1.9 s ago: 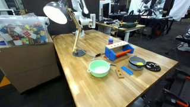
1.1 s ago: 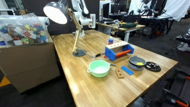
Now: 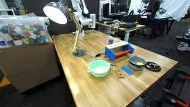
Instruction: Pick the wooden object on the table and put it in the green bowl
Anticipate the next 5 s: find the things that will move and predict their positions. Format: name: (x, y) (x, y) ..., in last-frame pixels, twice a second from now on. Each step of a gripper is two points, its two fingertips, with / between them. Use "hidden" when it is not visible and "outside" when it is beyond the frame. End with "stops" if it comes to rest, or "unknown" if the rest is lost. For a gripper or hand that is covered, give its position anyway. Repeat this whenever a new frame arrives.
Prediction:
gripper: (152, 17)/(149, 19) (143, 19)/(141, 20) (143, 19)/(141, 20) (145, 22)/(140, 22) (145, 23)/(140, 23) (144, 26)/(137, 26) (138, 35)/(129, 37) (138, 35)/(129, 36) (137, 37)/(127, 38) (135, 46)/(125, 48) (134, 45)/(124, 48)

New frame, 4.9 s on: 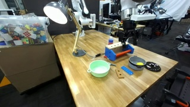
gripper: (134, 45)/(125, 48) (131, 49)/(120, 50) (130, 55)/(119, 57) (129, 55)/(118, 56) (127, 59)/(116, 61) (129, 68)/(118, 71) (128, 68)/(117, 71) (129, 71)/(117, 73) (126, 71)/(115, 74) (124, 72)/(114, 75) (120, 73)/(115, 74)

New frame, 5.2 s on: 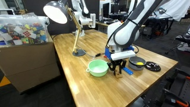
brown wooden plank with holes: (118, 73) (119, 69) (118, 64) (112, 59) (103, 59) (97, 62) (98, 67) (99, 69) stops
gripper: (120, 73)/(115, 74) (121, 70)/(116, 71) (120, 62)/(115, 64) (115, 57)/(110, 59) (103, 58)/(98, 60) (98, 60)/(94, 63) (100, 66)/(96, 69) (102, 65)/(95, 70) (104, 60)/(95, 67) (111, 53)/(102, 60) (128, 52)/(118, 59)

